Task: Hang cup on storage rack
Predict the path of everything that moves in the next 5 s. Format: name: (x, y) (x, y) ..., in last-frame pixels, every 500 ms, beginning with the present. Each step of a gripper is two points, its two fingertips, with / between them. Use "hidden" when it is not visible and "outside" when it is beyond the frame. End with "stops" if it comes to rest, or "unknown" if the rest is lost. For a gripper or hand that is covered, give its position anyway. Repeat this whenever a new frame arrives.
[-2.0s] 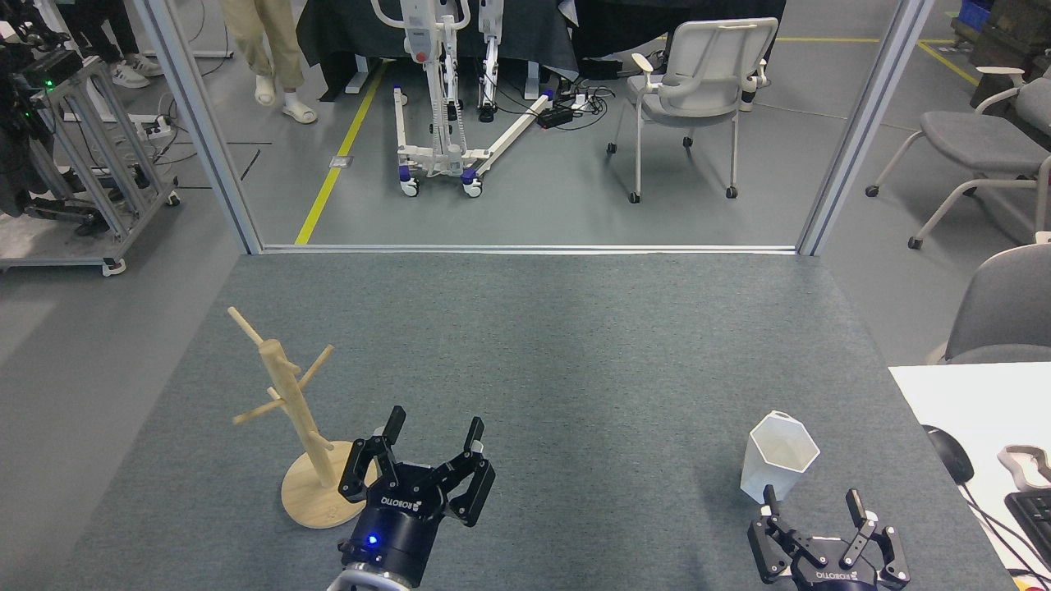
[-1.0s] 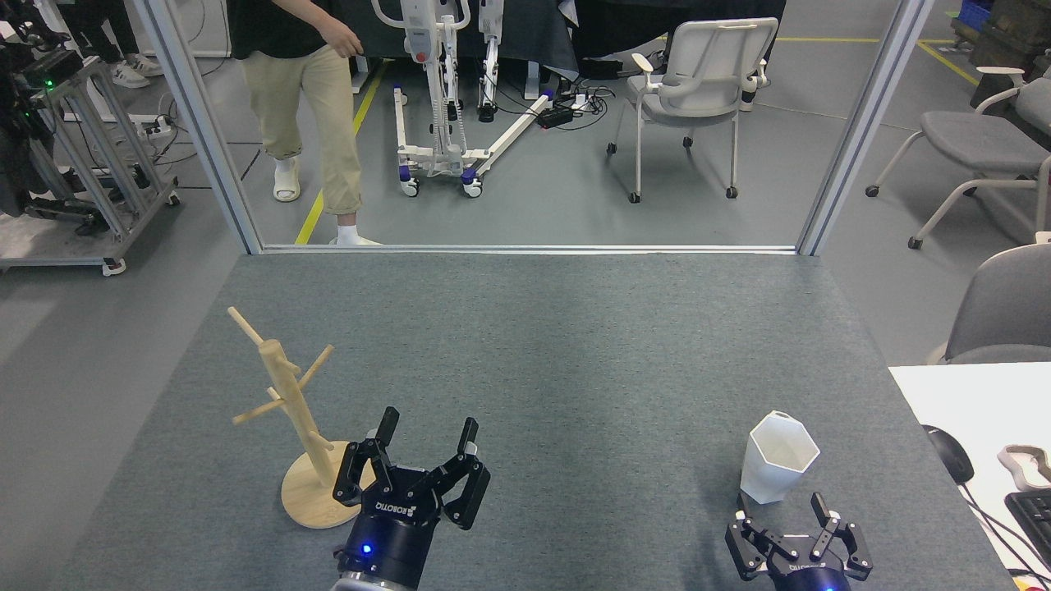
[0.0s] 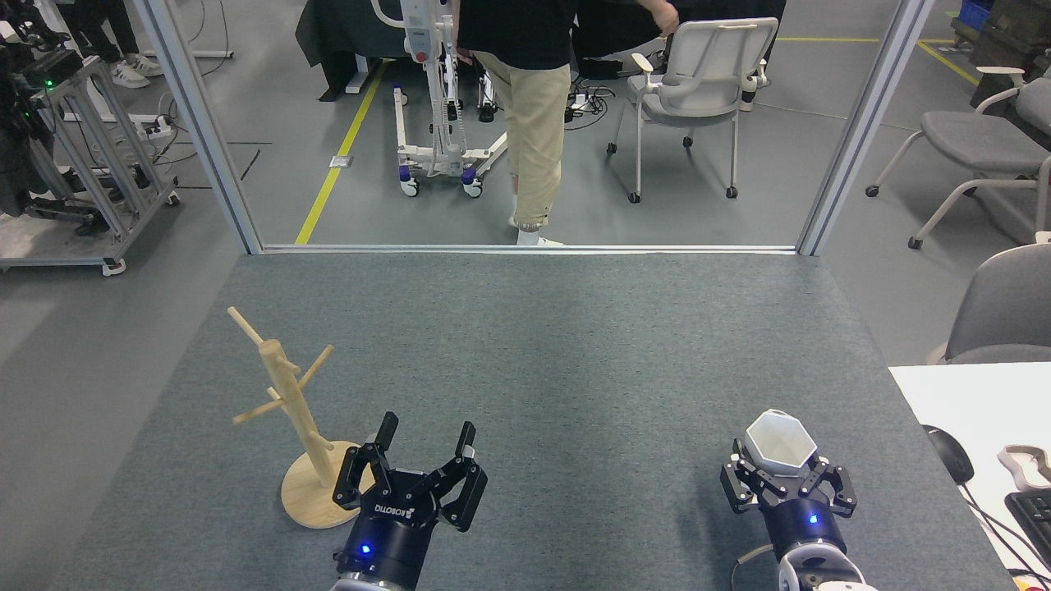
white faceted cup: (775, 455) (774, 430) (743, 361) (649, 277) (593, 268) (595, 284) (590, 293) (585, 302) (579, 308) (573, 309) (566, 314)
robot's left gripper: (396, 412)/(467, 421) (396, 413)/(467, 422) (398, 413)/(468, 423) (428, 413)/(495, 428) (486, 418)/(555, 427) (523, 391)/(597, 408) (540, 370)/(613, 392) (533, 351)/(604, 367) (529, 342)/(601, 355) (530, 335)/(599, 349) (528, 329)/(597, 342)
robot's right gripper: (806, 446)/(742, 445) (776, 410)/(776, 410) (746, 346)/(746, 346) (648, 247)/(648, 247) (585, 242)/(585, 242) (600, 264)/(600, 264) (593, 271)/(593, 271) (590, 279)/(590, 279) (581, 288)/(581, 288) (577, 288)/(577, 288) (567, 296)/(567, 296)

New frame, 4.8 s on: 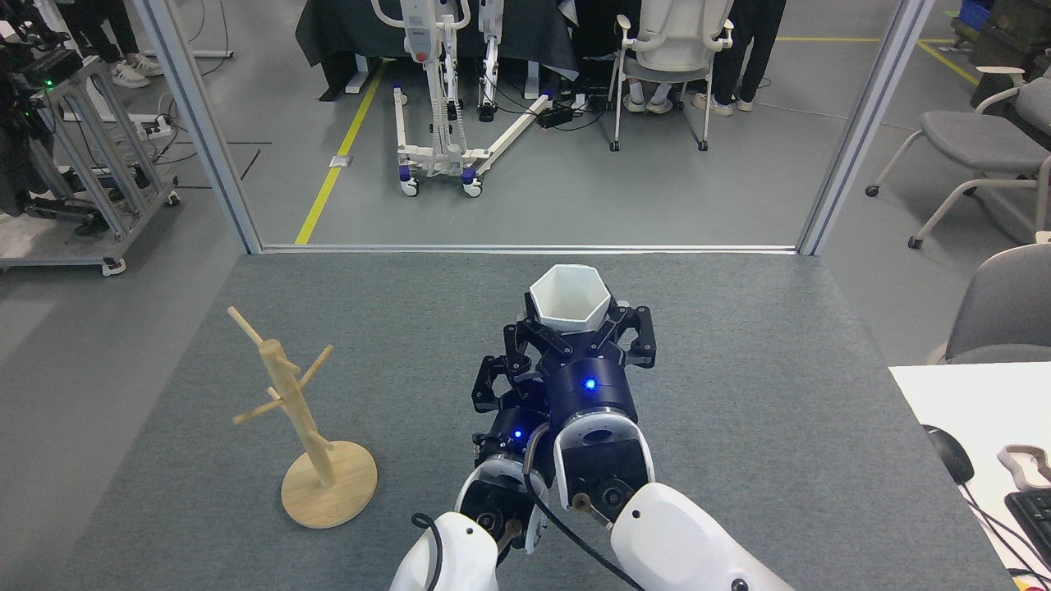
white faceted cup: (570, 310) (560, 320) (562, 319) (563, 321) (563, 318) (562, 317) (561, 319) (560, 320) (563, 316) (575, 313) (600, 332)
robot's left gripper: (529, 334)/(598, 347) (535, 322)/(594, 333) (573, 325)/(579, 327) (576, 330)/(577, 330) (578, 325)/(578, 325) (577, 323)/(577, 323) (581, 322)/(581, 322) (582, 323)/(582, 323) (581, 322)/(581, 322) (593, 324)/(593, 324) (627, 334)/(627, 334)
robot's right gripper: (572, 290)/(572, 290) (563, 299)/(563, 299) (565, 298)/(565, 298) (585, 302)/(543, 307) (600, 301)/(520, 311) (598, 302)/(518, 312) (597, 304)/(516, 314) (596, 315)/(514, 324) (597, 313)/(514, 320) (609, 274)/(521, 281) (621, 231)/(526, 239)

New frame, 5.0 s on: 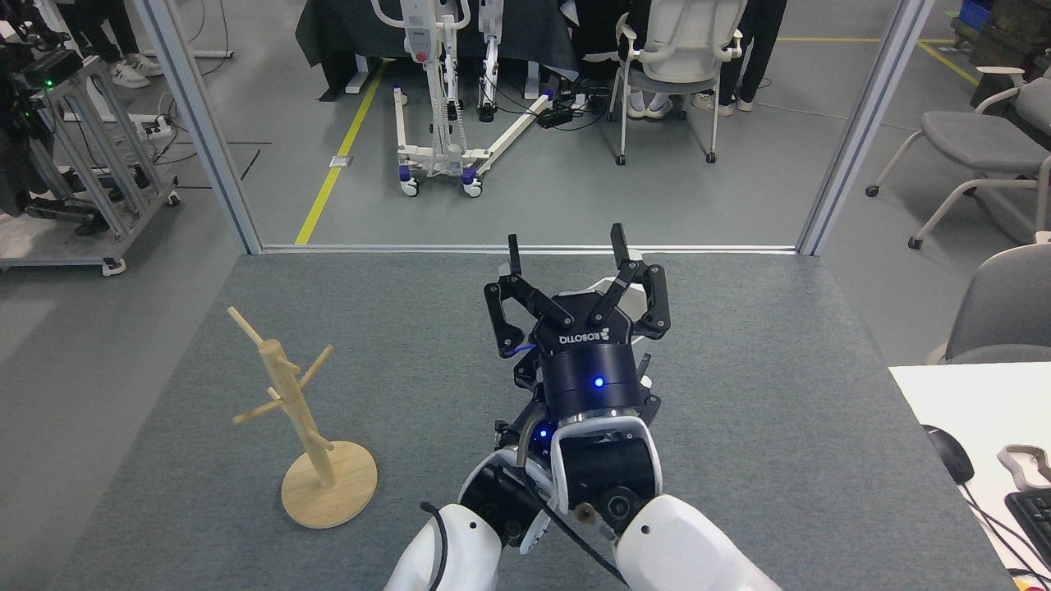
white faceted cup: (601, 332) (528, 412) (439, 479) (334, 503) (282, 486) (244, 460) (250, 451) (257, 446) (268, 448) (275, 455) (275, 461)
robot's left gripper: (627, 334)/(627, 334) (604, 388)/(604, 388) (433, 472)/(433, 472) (331, 481)/(331, 481) (269, 475)/(269, 475) (230, 451)/(230, 451) (234, 438)/(234, 438) (234, 439)/(250, 436) (211, 454)/(295, 439) (254, 476)/(331, 471) (336, 516)/(408, 521)
robot's right gripper: (620, 231)/(525, 239) (696, 190)/(594, 193) (801, 227)/(716, 232) (817, 375)/(748, 377) (823, 415)/(755, 417) (818, 411)/(750, 415) (818, 409)/(749, 413) (816, 408)/(748, 412) (817, 408)/(748, 412) (817, 408)/(749, 412) (831, 400)/(759, 400)

